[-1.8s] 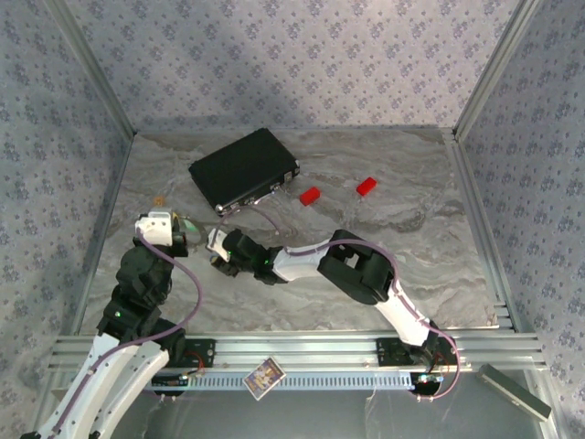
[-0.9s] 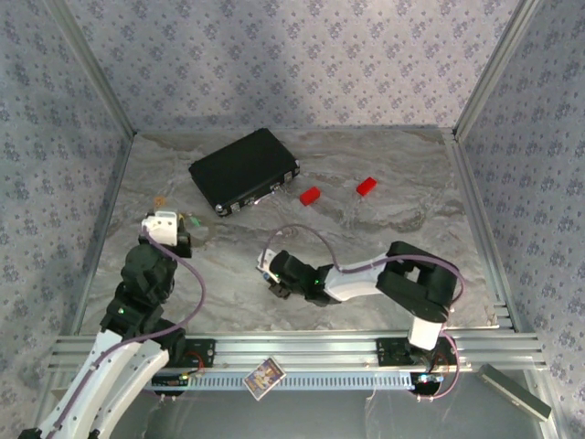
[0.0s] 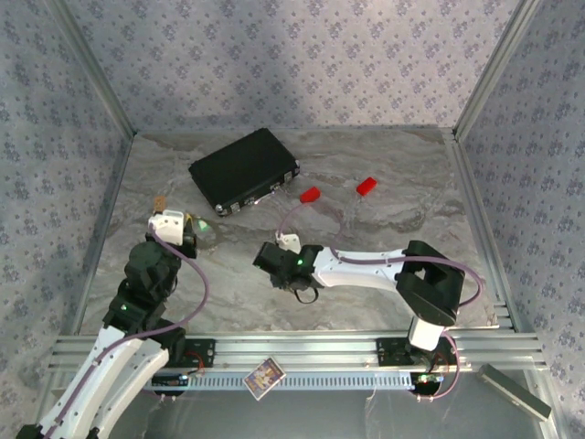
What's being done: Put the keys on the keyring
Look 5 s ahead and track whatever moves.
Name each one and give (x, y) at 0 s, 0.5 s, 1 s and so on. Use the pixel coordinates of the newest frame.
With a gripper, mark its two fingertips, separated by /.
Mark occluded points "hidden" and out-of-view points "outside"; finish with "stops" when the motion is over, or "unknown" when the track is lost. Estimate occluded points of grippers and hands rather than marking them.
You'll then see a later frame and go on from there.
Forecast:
large metal keyring: (203, 235) (202, 234) (203, 234) (203, 234) (204, 233) (239, 241) (260, 252) (262, 258) stops
key with green tag: (203, 225) (203, 223) (205, 224) (206, 224) (204, 221) (238, 237) (262, 248) stops
key with blue tag: hidden (278, 283) (278, 283) (278, 283) (279, 284) (304, 279) (314, 280) (310, 280) stops
robot's left gripper: (185, 213)/(186, 213) (186, 213)/(186, 213) (187, 214)/(187, 214) (187, 214)/(187, 214) (188, 214)/(188, 214) (215, 220)/(215, 220) (253, 230)/(253, 230) (256, 235)/(256, 235) stops
robot's right gripper: (280, 274)/(292, 272) (283, 276)/(294, 280) (284, 281)/(292, 283) (288, 282)/(291, 283) (289, 280)/(289, 280) (306, 267)/(306, 267) (321, 275)/(321, 275) (315, 268)/(315, 268) (311, 269)/(318, 268) stops

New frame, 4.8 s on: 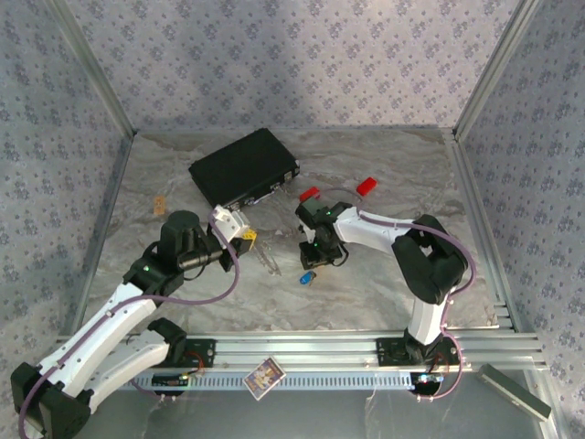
large metal keyring: (265, 256) (260, 259) (261, 257) (265, 256) (263, 258) (265, 257) (270, 260) (280, 264) stops
key with green tag: (267, 247) (265, 250) (267, 249) (267, 247) (266, 249) (269, 250) (275, 256) (286, 261) stops
key with blue tag: (308, 278) (308, 278) (308, 278) (308, 278) (308, 278) hidden hidden (292, 254) (288, 251) (284, 249) (296, 261)
robot's left gripper: (255, 235)/(255, 235) (255, 235)/(255, 235) (255, 235)/(255, 235) (255, 235)/(255, 235) (255, 235)/(255, 235) (255, 235)/(255, 235) (269, 240)/(269, 240) (277, 244)/(277, 245) (278, 243)/(278, 244) (279, 245)/(279, 245) (274, 239)/(274, 239)
robot's right gripper: (308, 267)/(315, 265) (307, 268)/(313, 267) (311, 269)/(315, 268) (312, 270)/(315, 269) (312, 269)/(314, 268) (314, 253)/(314, 253) (311, 236)/(311, 236) (298, 243)/(298, 243) (289, 243)/(289, 243) (282, 244)/(283, 244) (300, 242)/(301, 242)

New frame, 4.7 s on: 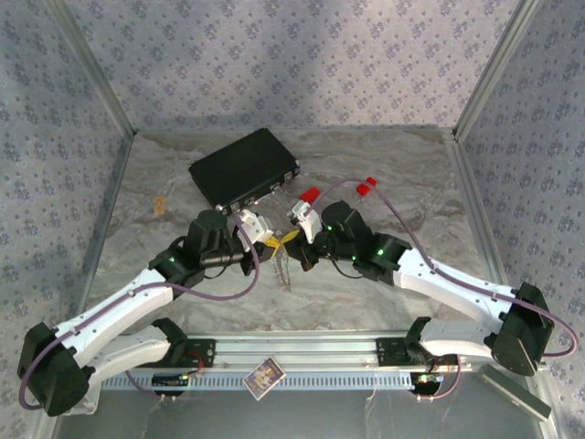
key with blue tag: (282, 249) (305, 269) (323, 285) (323, 291) (324, 295) (324, 295) (324, 295) (315, 270) (311, 260) (300, 256) (289, 258)
robot's right gripper: (283, 243)/(283, 243) (318, 256)/(319, 256) (324, 273)/(324, 273) (323, 279)/(323, 279) (323, 283)/(327, 283) (324, 285)/(326, 284) (324, 284)/(324, 284) (321, 270)/(321, 270) (313, 251)/(314, 251) (301, 246)/(301, 246) (291, 251)/(291, 251)

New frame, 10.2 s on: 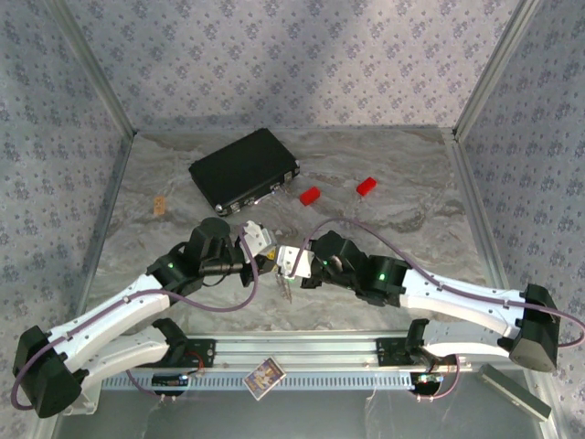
key with blue tag: (281, 271) (282, 273) (286, 269) (321, 282) (331, 288) (320, 283) (320, 283) (319, 283) (320, 283) (319, 280) (301, 253)
robot's right gripper: (286, 256)/(286, 256) (289, 258)/(289, 258) (291, 258)/(291, 258) (330, 265)/(330, 265) (336, 287)/(336, 286) (330, 284)/(335, 283) (327, 281)/(334, 280) (327, 281)/(330, 280) (327, 281)/(330, 281) (329, 277)/(329, 277) (306, 238)/(306, 238)

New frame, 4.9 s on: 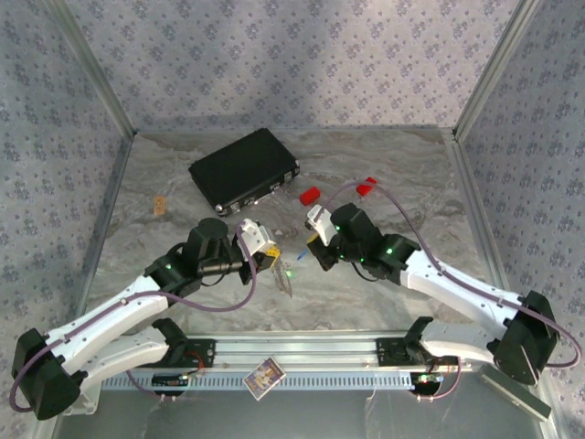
key with blue tag: (303, 252) (293, 256) (285, 260) (284, 262) (284, 263) (284, 264) (284, 265) (284, 266) (284, 270) stops
robot's right gripper: (309, 242)/(310, 242) (292, 238)/(292, 238) (285, 252)/(285, 252) (282, 251)/(282, 251) (282, 251)/(282, 251) (282, 251)/(282, 251) (281, 253)/(281, 252) (281, 255)/(281, 255) (307, 239)/(307, 238) (327, 272)/(328, 272) (329, 277)/(330, 277)

